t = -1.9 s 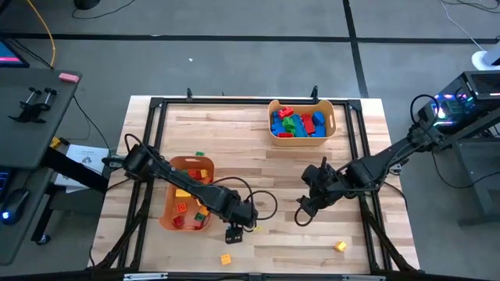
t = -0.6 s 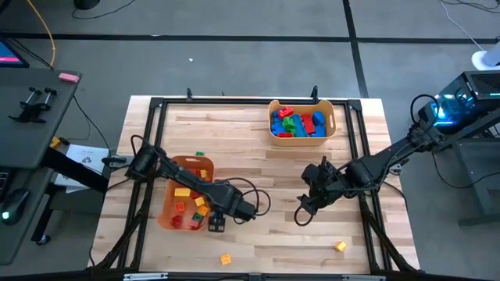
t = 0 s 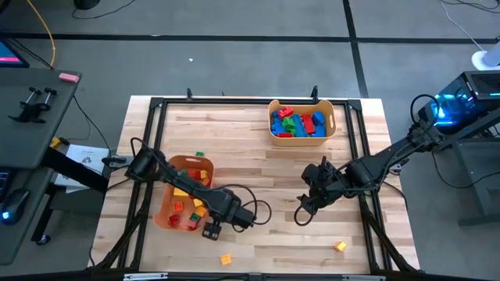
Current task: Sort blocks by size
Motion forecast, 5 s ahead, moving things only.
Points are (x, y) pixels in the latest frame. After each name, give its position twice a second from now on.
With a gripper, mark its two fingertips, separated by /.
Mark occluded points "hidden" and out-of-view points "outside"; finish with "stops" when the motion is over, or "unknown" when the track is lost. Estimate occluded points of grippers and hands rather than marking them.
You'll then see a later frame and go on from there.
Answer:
robot's left gripper: (219, 208)/(213, 224) (223, 208)/(215, 224) (223, 210)/(216, 221) (233, 218)/(231, 222) (220, 178)/(219, 184) (198, 181)/(199, 191) (218, 200)/(220, 214) (229, 260)/(225, 275) (231, 251)/(229, 265) (229, 244)/(228, 258) (226, 247)/(226, 260)

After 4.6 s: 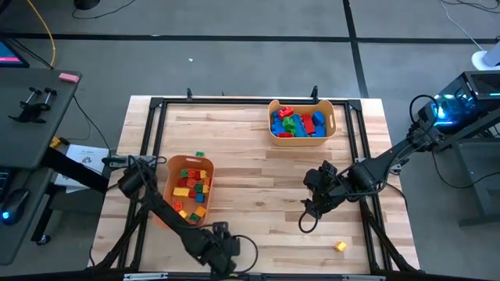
robot's left gripper: (229, 244)/(229, 257) (225, 248)/(225, 261) (240, 250)/(240, 255) (218, 194)/(219, 199) (186, 198)/(189, 204) (193, 194)/(198, 209) (228, 200)/(233, 216) (229, 197)/(234, 213) stops
robot's right gripper: (301, 201)/(309, 182) (301, 201)/(309, 182) (301, 201)/(309, 182) (301, 201)/(309, 181) (303, 205)/(310, 185) (310, 213)/(311, 191) (336, 248)/(336, 225) outside/(345, 277) (355, 265)/(343, 242) (345, 255)/(331, 236) (347, 251)/(338, 238)

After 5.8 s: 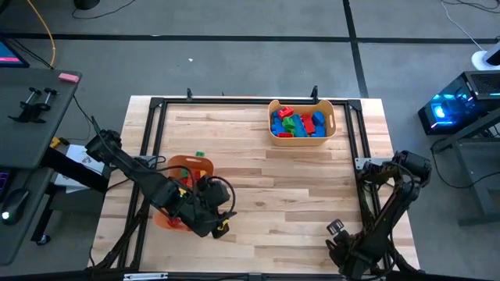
small yellow block: hidden hidden (208, 192) (193, 190) (180, 183) (177, 181) hidden hidden (177, 181) stops
robot's left gripper: (230, 196)/(236, 212) (226, 176)/(231, 196) (196, 180)/(199, 203) (194, 181)/(197, 203) (189, 175)/(191, 198) (180, 191)/(183, 201) (196, 200)/(196, 200) (200, 191)/(200, 191) (200, 176)/(200, 176) (212, 142)/(212, 142) (205, 126)/(205, 126)
robot's right gripper: (343, 249)/(339, 243) (317, 217)/(315, 212) (224, 202)/(225, 196) (189, 190)/(190, 182) (204, 187)/(205, 174) (259, 185)/(259, 185) (299, 194)/(299, 194) (307, 203)/(307, 203) (305, 201)/(305, 201) (296, 194)/(296, 194) (297, 195)/(297, 195)

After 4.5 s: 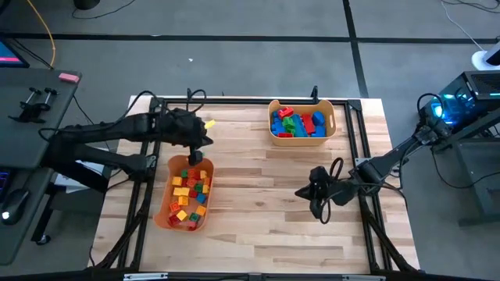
orange plastic bin: (184, 193) (184, 193) (184, 194) (183, 214) (181, 234) stops
small yellow block: (182, 215) (182, 215) (181, 216) (180, 234) (178, 252) stops
small yellow block: (183, 201) (183, 201) (183, 201) (181, 219) (180, 236) stops
small yellow block: (177, 181) (177, 181) (177, 182) (176, 199) (174, 215) stops
small green block: hidden (200, 155) (200, 155) (200, 155) (200, 155) hidden hidden hidden hidden (205, 159) (193, 185)
robot's left gripper: (212, 142)/(212, 142) (205, 126)/(205, 126) (195, 155)/(195, 155) (192, 175)/(192, 175) (196, 183)/(196, 183) (196, 155)/(196, 159) (203, 150)/(201, 162) (201, 149)/(198, 162) (200, 155)/(198, 163) (206, 154)/(206, 158) (196, 178)/(197, 183)

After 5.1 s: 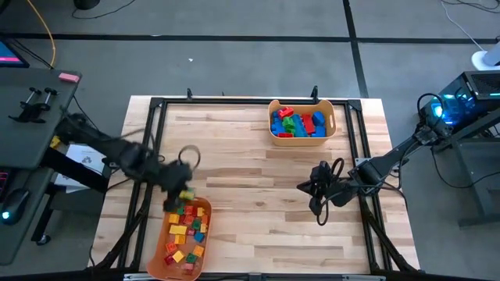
small green block: (189, 194) (194, 225) (193, 223) stops
robot's left gripper: (191, 190)/(192, 195) (191, 223)/(191, 232) (203, 211)/(202, 224) (206, 142)/(207, 143) (201, 139)/(201, 139) (200, 139)/(200, 139) (202, 141)/(202, 141) (200, 144)/(200, 144) (198, 147)/(198, 147) (194, 143)/(194, 143) (195, 144)/(195, 144)
robot's right gripper: (297, 187)/(297, 187) (297, 187)/(297, 187) (298, 190)/(298, 190) (299, 193)/(299, 193) (291, 187)/(291, 187) (298, 177)/(298, 177) (308, 164)/(308, 164) (309, 164)/(309, 164) (306, 168)/(306, 168) (315, 159)/(315, 159) (315, 158)/(315, 158)

